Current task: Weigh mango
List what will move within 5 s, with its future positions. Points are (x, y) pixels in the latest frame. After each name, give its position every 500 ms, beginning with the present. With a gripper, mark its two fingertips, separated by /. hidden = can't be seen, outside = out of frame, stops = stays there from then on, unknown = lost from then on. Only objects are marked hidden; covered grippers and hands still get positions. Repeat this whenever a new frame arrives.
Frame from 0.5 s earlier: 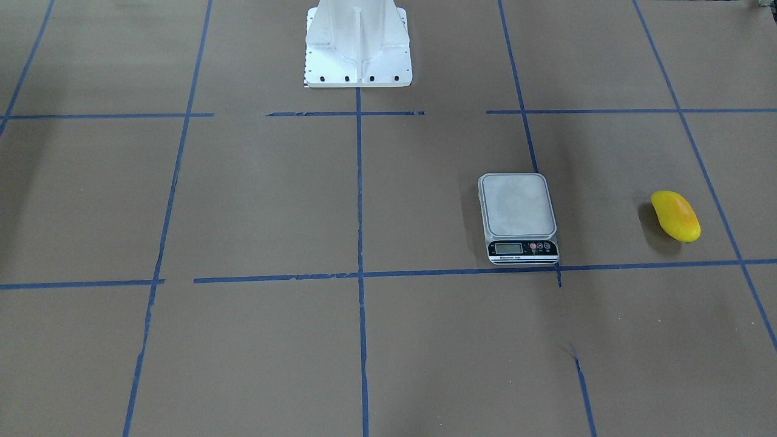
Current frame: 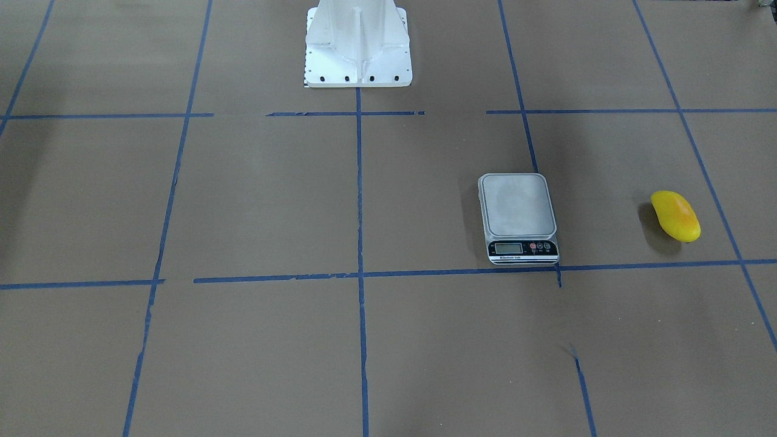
yellow mango: (676, 216) (676, 216) (676, 216) (676, 216) (676, 216) (671, 215) (617, 213) (541, 211) (535, 208) (528, 206) (522, 204)
black robot gripper: outside outside outside (682, 214)/(687, 200) (669, 219)/(674, 206) (657, 220)/(663, 205) (603, 218)/(609, 202) (538, 216)/(543, 200) (585, 215)/(589, 198) (632, 213)/(636, 196) (670, 212)/(674, 194)

